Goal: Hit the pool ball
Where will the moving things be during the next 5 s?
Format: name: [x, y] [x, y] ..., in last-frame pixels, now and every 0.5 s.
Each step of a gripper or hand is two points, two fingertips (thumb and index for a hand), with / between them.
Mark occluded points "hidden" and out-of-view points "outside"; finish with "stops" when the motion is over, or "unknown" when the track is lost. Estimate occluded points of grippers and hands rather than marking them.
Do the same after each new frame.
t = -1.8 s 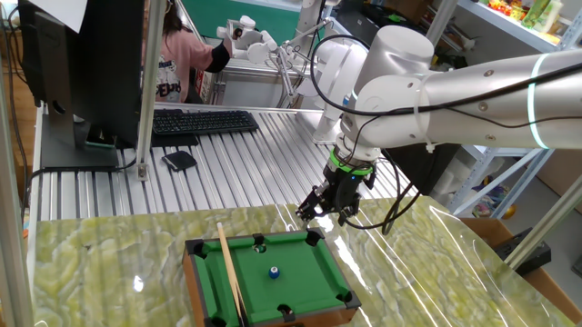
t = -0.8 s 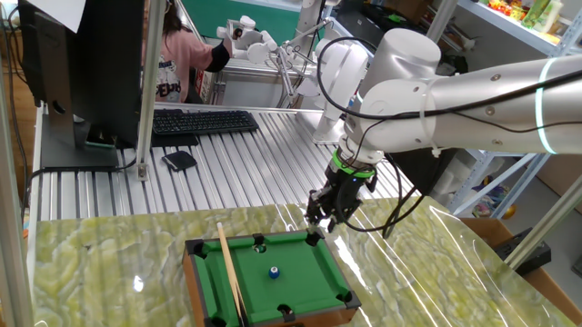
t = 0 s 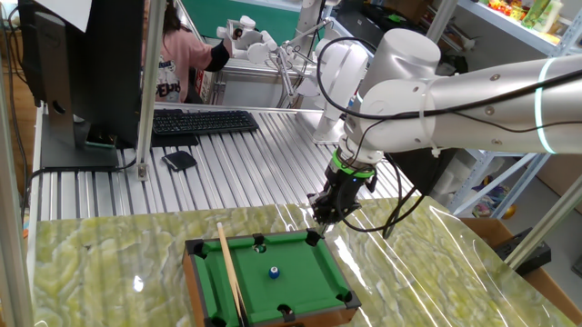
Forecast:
black robot gripper: [319, 233]/[323, 233] [319, 233]/[323, 233] [318, 238]/[322, 239] [317, 239]/[321, 240] [308, 244]/[312, 245] [300, 252]/[304, 253] [293, 262]/[297, 262] [291, 264]/[295, 265] stops
operator's hand: [233, 39]/[229, 34] [233, 39]/[229, 34] [232, 41]/[227, 35] [231, 41]/[226, 35] [223, 37]/[219, 31] [217, 37]/[213, 31] [213, 39]/[208, 33] [212, 40]/[207, 34] [211, 41]/[206, 35] [210, 42]/[206, 35] [223, 38]/[219, 31]

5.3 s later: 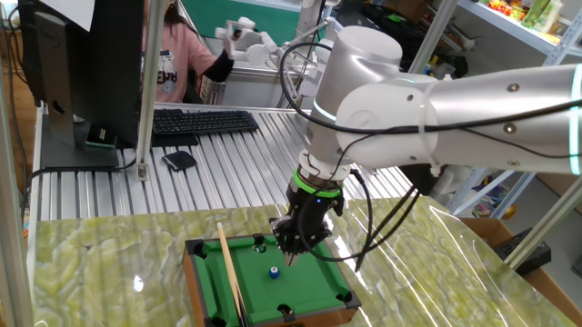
black robot gripper: [286, 264]/[290, 265] [288, 265]/[292, 266] [288, 266]/[292, 267] [286, 265]/[290, 266] [282, 271]/[286, 272] [276, 281]/[279, 282] [270, 293]/[273, 294] [267, 299]/[272, 299] [261, 302]/[270, 302] [255, 306]/[267, 305] [250, 309]/[266, 307]
operator's hand: [232, 35]/[228, 27] [246, 34]/[242, 27] [252, 32]/[247, 25] [252, 32]/[247, 25] [249, 32]/[245, 25] [246, 33]/[243, 26] [244, 34]/[240, 28] [242, 36]/[238, 29] [241, 36]/[237, 30] stops

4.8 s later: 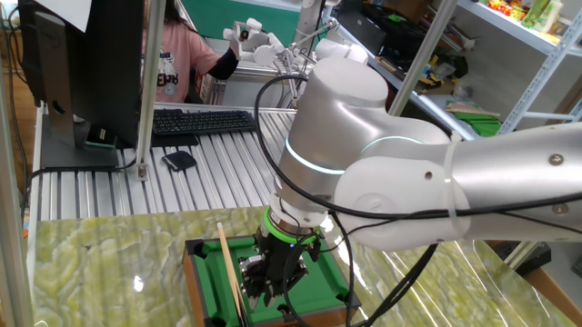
black robot gripper: [253, 308]/[266, 306] [247, 310]/[266, 308] [242, 312]/[266, 309] [240, 320]/[266, 316] [240, 325]/[266, 325] [237, 325]/[262, 325] stops
operator's hand: [240, 37]/[235, 31] [238, 39]/[233, 33] [236, 41]/[231, 35] [236, 44]/[231, 38] [236, 47]/[230, 41] [235, 50]/[229, 44] [235, 51]/[230, 45] stops

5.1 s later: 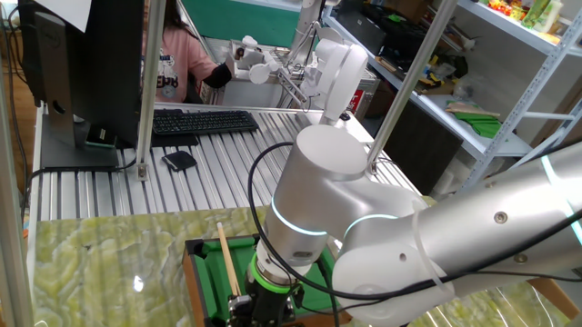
wooden pool cue: [233, 280] [235, 280] [237, 280] [238, 279] [239, 278] [243, 276] [246, 274] [250, 272] [255, 269] [261, 268] [260, 269]
black robot gripper: [237, 325]/[260, 325] [241, 325]/[256, 325] [245, 325]/[253, 325] [245, 325]/[253, 325] [246, 325]/[254, 325] [247, 325]/[255, 325] [249, 324]/[257, 324] [250, 322]/[258, 322] [252, 318]/[261, 318] [256, 314]/[265, 314] [254, 314]/[264, 314]
operator's hand: [235, 55]/[229, 49] [235, 55]/[229, 49] [235, 55]/[229, 49] [235, 55]/[230, 48] [236, 54]/[230, 47] [236, 50]/[231, 44] [237, 46]/[232, 40] [238, 43]/[233, 36] [239, 40]/[233, 34] [240, 36]/[234, 30] [239, 34]/[233, 28]

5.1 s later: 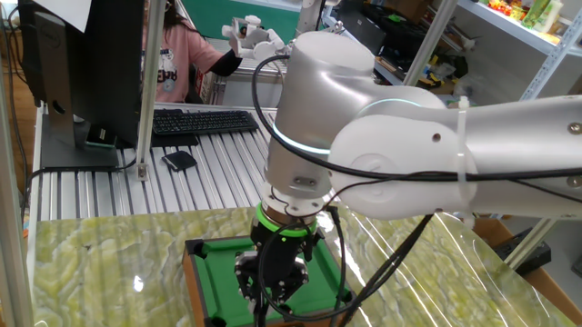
wooden pool cue: [259, 270] [258, 271] [259, 271] [259, 271] [259, 271] [260, 271] [266, 270] [269, 270] [270, 287] hidden hidden
black robot gripper: [253, 314]/[264, 314] [252, 314]/[263, 314] [253, 314]/[264, 314] [253, 314]/[264, 314] [253, 314]/[264, 314] [254, 314]/[264, 314] [257, 314]/[268, 315] [259, 316]/[270, 317] [257, 325]/[268, 325] [255, 325]/[266, 325] [250, 325]/[261, 325]
operator's hand: [238, 34]/[233, 27] [238, 33]/[233, 26] [245, 25]/[240, 18] [252, 20]/[247, 12] [252, 20]/[247, 12] [252, 20]/[248, 12] [253, 19]/[249, 11] [254, 19]/[250, 11] [252, 21]/[247, 13] stops

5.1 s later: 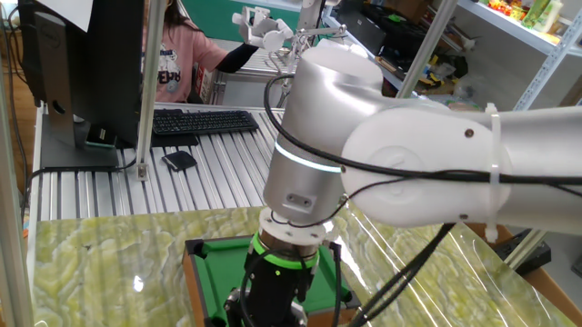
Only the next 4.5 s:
black robot gripper: [249, 325]/[260, 325] [236, 325]/[247, 325] stops

